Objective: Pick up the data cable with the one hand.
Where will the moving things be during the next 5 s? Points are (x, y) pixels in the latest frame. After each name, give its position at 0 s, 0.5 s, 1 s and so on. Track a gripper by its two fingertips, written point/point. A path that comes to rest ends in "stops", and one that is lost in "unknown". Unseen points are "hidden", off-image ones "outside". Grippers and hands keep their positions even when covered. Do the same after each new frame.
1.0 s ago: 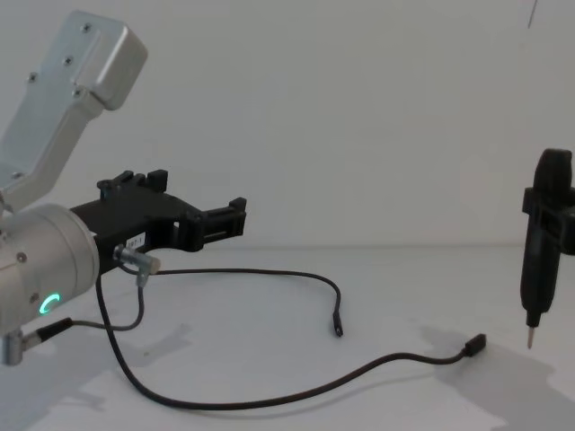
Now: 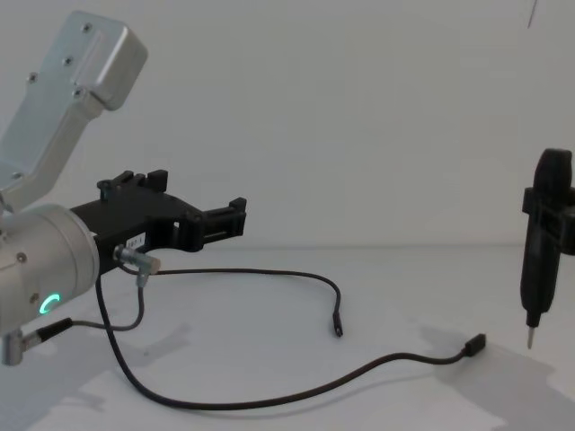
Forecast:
left gripper: (239, 216)/(159, 181) (249, 217)/(171, 181) (280, 220)/(206, 184) (327, 239)/(260, 205) (384, 276)/(321, 245) (420, 313)/(362, 281) (433, 337)/(381, 304) (439, 353)/(394, 320) (442, 364)/(406, 334) (427, 359)/(410, 340) (417, 353)/(413, 343)

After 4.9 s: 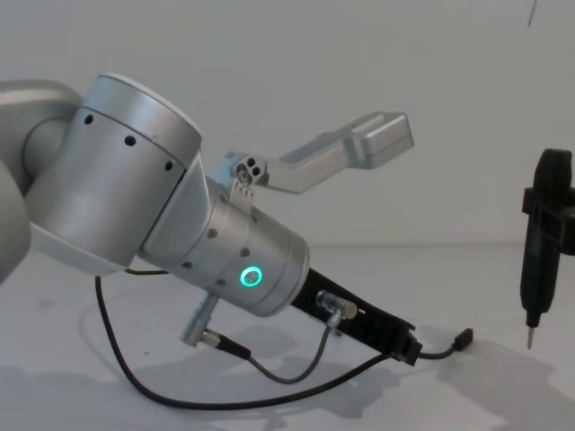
black data cable: (265, 340) (265, 337) (266, 323) (264, 311) (261, 306) stops
black voltage tester pen: (544, 241) (544, 227) (547, 166) (554, 95) (552, 80) (531, 101) (533, 98) (534, 100) (530, 108) (525, 115) (523, 116)
left gripper: (416, 355)/(412, 344) (419, 346)/(415, 337) (420, 305)/(416, 296) (412, 267)/(410, 259) (401, 257)/(398, 249) (397, 254)/(394, 246) stops
right gripper: (545, 218)/(529, 201) (545, 202)/(529, 188) (552, 135)/(536, 124) (562, 57)/(547, 50) (565, 31)/(551, 25) (544, 57)/(528, 52) (544, 60)/(528, 54) (544, 66)/(529, 59) (539, 75)/(523, 68) (534, 81)/(518, 74) (531, 81)/(515, 75)

